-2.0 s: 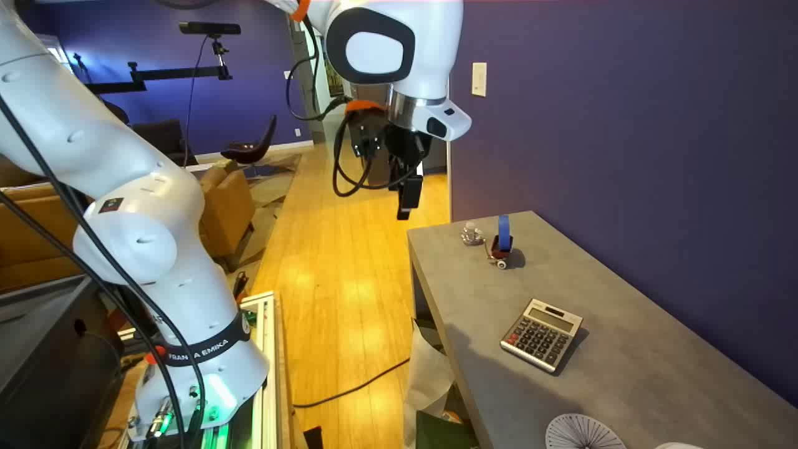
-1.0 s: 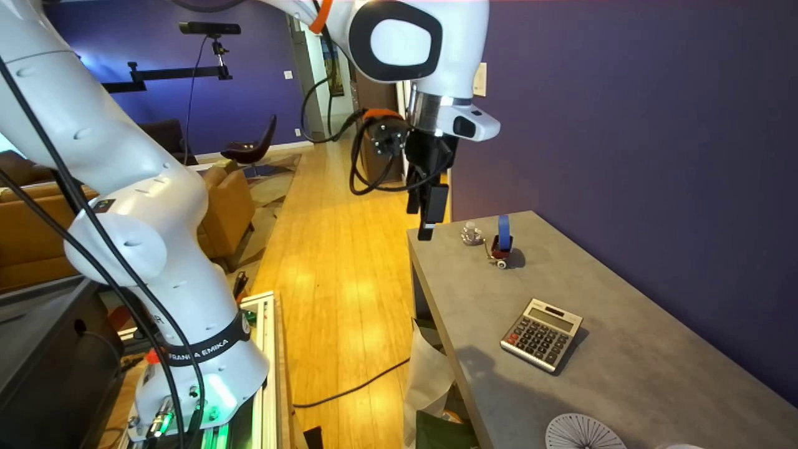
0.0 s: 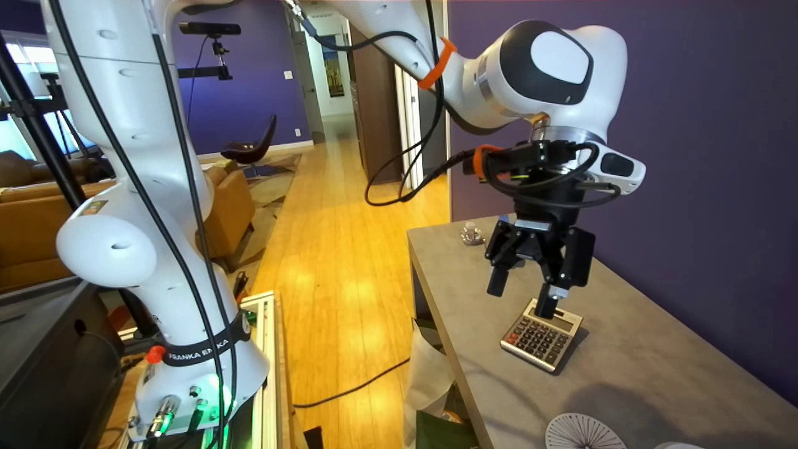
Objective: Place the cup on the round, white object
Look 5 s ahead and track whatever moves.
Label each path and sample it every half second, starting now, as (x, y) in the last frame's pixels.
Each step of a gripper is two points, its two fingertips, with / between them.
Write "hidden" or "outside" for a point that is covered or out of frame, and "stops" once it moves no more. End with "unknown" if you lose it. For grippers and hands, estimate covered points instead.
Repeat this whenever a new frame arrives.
gripper: (543, 316)/(497, 297) (549, 318)/(502, 298) (576, 337)/(518, 317) (644, 368)/(564, 349) (671, 416)/(586, 391) (686, 441)/(597, 413) (694, 443)/(603, 417) outside/(619, 448) outside outside outside

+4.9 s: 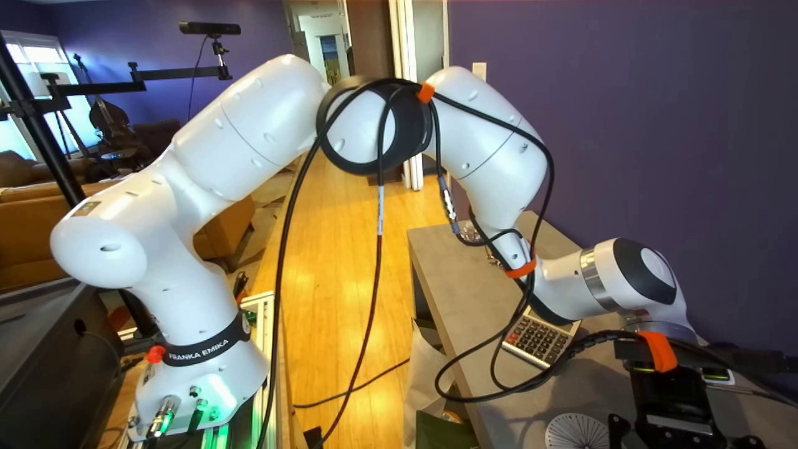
white lidded cup: hidden hidden (691, 439) (666, 427) (628, 419) (605, 414) stops
gripper: outside outside outside outside outside/(594, 441) (615, 439)/(577, 431) (630, 432)/(558, 419) (633, 421)/(558, 410) (632, 381)/(562, 373) (611, 339)/(545, 327) (599, 288)/(532, 283)

